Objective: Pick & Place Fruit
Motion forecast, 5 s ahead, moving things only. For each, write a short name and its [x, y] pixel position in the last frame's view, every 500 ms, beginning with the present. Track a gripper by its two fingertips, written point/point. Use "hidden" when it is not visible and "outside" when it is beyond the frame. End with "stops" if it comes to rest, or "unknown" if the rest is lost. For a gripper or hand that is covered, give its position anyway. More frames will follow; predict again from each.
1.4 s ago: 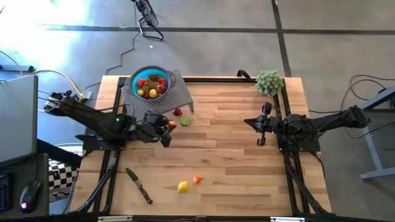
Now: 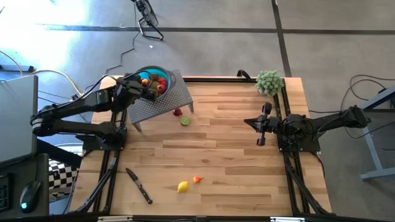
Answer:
robot's left gripper: [144, 80]/[149, 82] [146, 79]/[153, 82] [147, 79]/[155, 82] [163, 84]/[166, 87] [170, 100]/[171, 102] [171, 106]/[172, 107] [175, 111]/[176, 112] [180, 127]/[180, 128] [178, 137]/[179, 139] [177, 142]/[179, 142] [176, 141]/[178, 142]

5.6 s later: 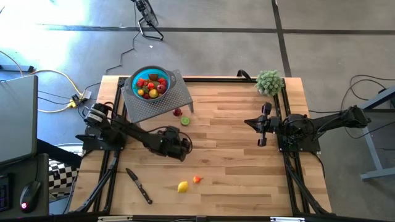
robot's left gripper: [176, 134]/[187, 139] [179, 132]/[192, 139] [179, 130]/[192, 136] [178, 122]/[191, 126] [179, 119]/[192, 125] [181, 121]/[193, 126] stops

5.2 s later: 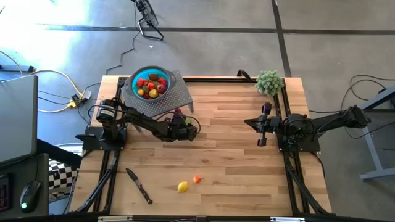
green kiwi half: [188, 121] [190, 125] [195, 129] [205, 130] hidden hidden hidden hidden [156, 80] stops
robot's left gripper: [183, 122]/[191, 125] [183, 123]/[191, 126] [192, 129]/[199, 133] [202, 126]/[209, 133] [188, 106]/[194, 114] [167, 86]/[174, 94] [154, 76]/[162, 81] [147, 70]/[156, 75] stops

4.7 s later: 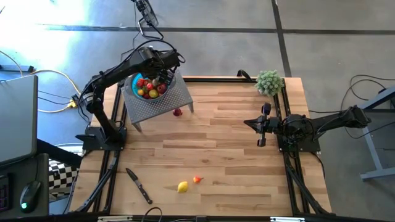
robot's left gripper: [146, 71]/[158, 76] [150, 73]/[155, 75] [154, 74]/[155, 74] [162, 68]/[164, 69] [170, 67]/[171, 67] [199, 85]/[200, 86] [212, 111]/[212, 112] [186, 118]/[186, 120] [164, 127]/[164, 128] [156, 126]/[156, 128] [157, 127]/[156, 128]
robot's right gripper: [244, 122]/[244, 122] [244, 122]/[244, 122] [244, 122]/[244, 122] [244, 122]/[244, 122] [244, 122]/[244, 122] [243, 122]/[243, 122] [243, 122]/[243, 122] [243, 122]/[243, 122] [239, 121]/[239, 121] [233, 122]/[233, 122] [232, 123]/[232, 123]

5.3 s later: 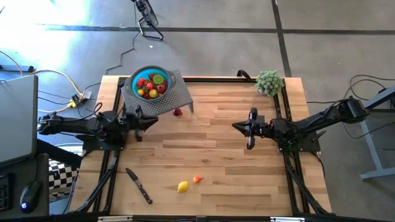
dark red pomegranate: [177, 112] [177, 112] [177, 112] [177, 112] [177, 112] [177, 112] [177, 112] [177, 112] [178, 112] [181, 109] [188, 108]
robot's left gripper: [158, 119]/[158, 120] [160, 125]/[160, 126] [161, 135]/[162, 137] [177, 148]/[178, 149] [181, 143]/[182, 144] [182, 135]/[182, 135] [180, 133]/[180, 133] [179, 126]/[179, 126] [175, 118]/[175, 118] [180, 113]/[180, 113] [189, 124]/[189, 124]
robot's right gripper: [232, 124]/[232, 124] [231, 127]/[231, 127] [231, 132]/[231, 132] [232, 139]/[232, 139] [232, 143]/[232, 143] stops

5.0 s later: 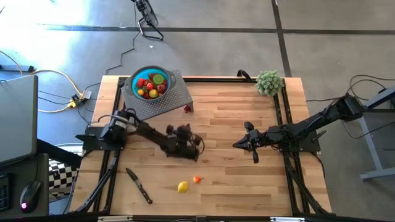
dark red pomegranate: [188, 108] [188, 108] [188, 108] [188, 108] [191, 106] [196, 107] stops
robot's left gripper: [189, 124]/[189, 124] [176, 128]/[176, 128] [176, 121]/[176, 121] [179, 112]/[179, 112] [185, 105]/[185, 105] [191, 107]/[191, 107] [182, 110]/[182, 110] [185, 128]/[185, 128] [176, 131]/[176, 131] [158, 128]/[158, 128] [147, 128]/[147, 128]

